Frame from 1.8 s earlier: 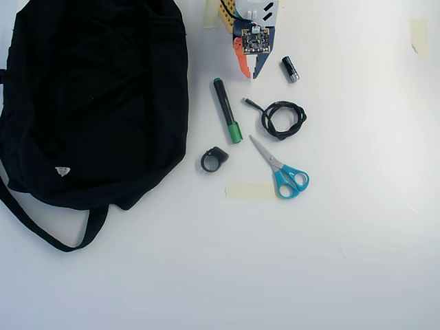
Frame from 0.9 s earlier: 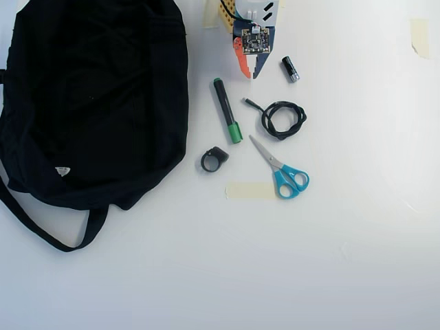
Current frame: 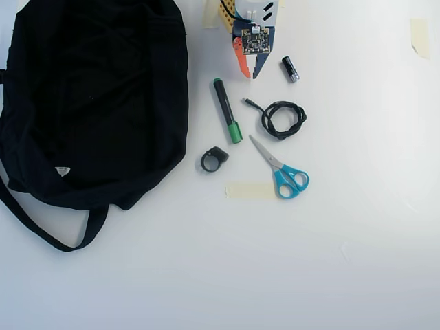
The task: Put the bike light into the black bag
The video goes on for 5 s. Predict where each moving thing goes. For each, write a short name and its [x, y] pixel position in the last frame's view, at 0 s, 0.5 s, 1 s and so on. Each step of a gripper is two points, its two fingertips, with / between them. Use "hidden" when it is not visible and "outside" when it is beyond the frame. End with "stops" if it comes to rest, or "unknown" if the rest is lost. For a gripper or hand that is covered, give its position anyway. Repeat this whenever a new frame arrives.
gripper: [253, 74]/[253, 74] [265, 102]/[265, 102] [267, 168]/[267, 168] [258, 221]/[258, 221] [251, 173]/[251, 173] [240, 135]/[240, 135] [235, 133]/[231, 139] [233, 144]/[224, 159] [232, 151]/[225, 163] [232, 153]/[227, 162] [232, 155]/[228, 164]

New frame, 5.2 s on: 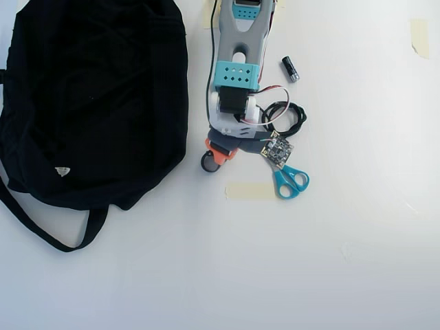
black bike light with ring strap: [214, 159] [214, 159] [214, 159] [215, 156] [215, 152] [219, 142] [234, 119] [223, 94] [212, 70] [135, 15] [96, 45]
gripper: [232, 157]/[228, 165] [227, 156]/[219, 169] [226, 155]/[218, 168] [227, 153]/[219, 166] [226, 151]/[223, 155] [227, 150]/[224, 153] [258, 128]/[255, 132] [274, 78]/[271, 80] [225, 89]/[220, 90] [129, 35]/[124, 32] [93, 63]/[88, 60]

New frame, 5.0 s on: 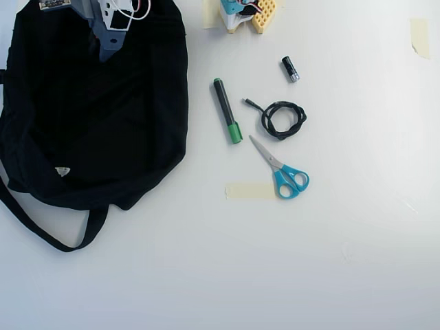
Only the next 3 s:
black bike light with ring strap: [96, 45] [102, 67] stops
gripper: [93, 63]/[88, 60] [143, 90]/[143, 90] [236, 74]/[236, 74] [245, 79]/[245, 79] [247, 75]/[247, 75] stops

